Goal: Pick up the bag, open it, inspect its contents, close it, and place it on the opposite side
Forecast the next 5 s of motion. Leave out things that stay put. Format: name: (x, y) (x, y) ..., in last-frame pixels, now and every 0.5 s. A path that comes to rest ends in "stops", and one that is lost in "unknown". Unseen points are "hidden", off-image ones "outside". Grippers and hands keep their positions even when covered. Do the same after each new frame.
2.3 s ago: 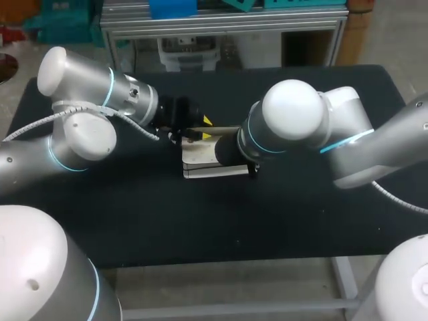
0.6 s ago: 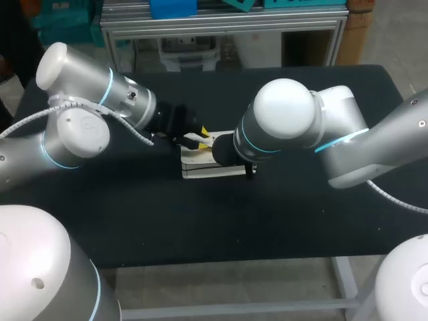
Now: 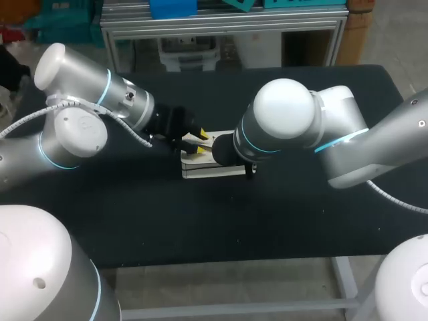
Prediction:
robot's left gripper: (202, 143) (197, 137) (193, 131) (184, 123) (185, 124) (190, 114) (181, 108) (177, 113) (179, 114) (175, 119) (174, 127)
robot's right gripper: (239, 156) (236, 154) (240, 145) (251, 123) (253, 121) (254, 103) (258, 94) (262, 92) (262, 92) (266, 103) (264, 107)

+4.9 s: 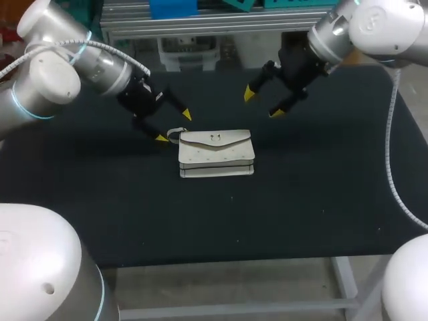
robot's left gripper: (175, 126) (177, 129) (179, 136) (179, 137) (181, 138) (180, 138) (183, 142) (183, 141) (184, 143) stops
robot's right gripper: (262, 105) (264, 110) (261, 125) (253, 133) (248, 133) (246, 134) (245, 138) stops

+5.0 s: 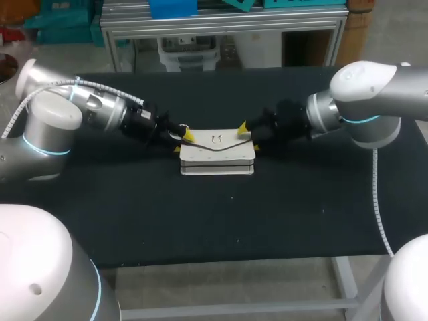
white leather handbag: (217, 151) (217, 151) (218, 151) (220, 151) (221, 151) (220, 151) (218, 151) (216, 151) (216, 151) (227, 147) (238, 143)
robot's left gripper: (186, 143) (187, 140) (186, 138) (187, 139) (188, 141) (188, 141) (181, 140) (179, 142) (176, 141) (170, 138) (169, 135)
robot's right gripper: (247, 140) (248, 137) (248, 141) (250, 135) (249, 137) (250, 138) (253, 137) (252, 146) (252, 150) (263, 143) (278, 140)

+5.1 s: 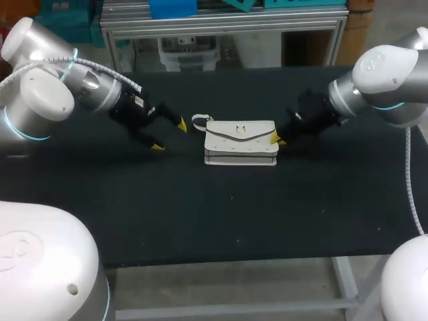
white leather handbag: (240, 142) (249, 139) (253, 138) (273, 128) (304, 116) (324, 109) (330, 108) (353, 99) (364, 94) stops
robot's left gripper: (171, 136) (170, 134) (162, 125) (151, 118) (135, 110) (121, 103) (119, 101) (113, 98) (107, 95) stops
robot's right gripper: (276, 142) (279, 138) (288, 135) (309, 124) (342, 115) (363, 107) (365, 106) (391, 98) (400, 93) (399, 92) (396, 91)

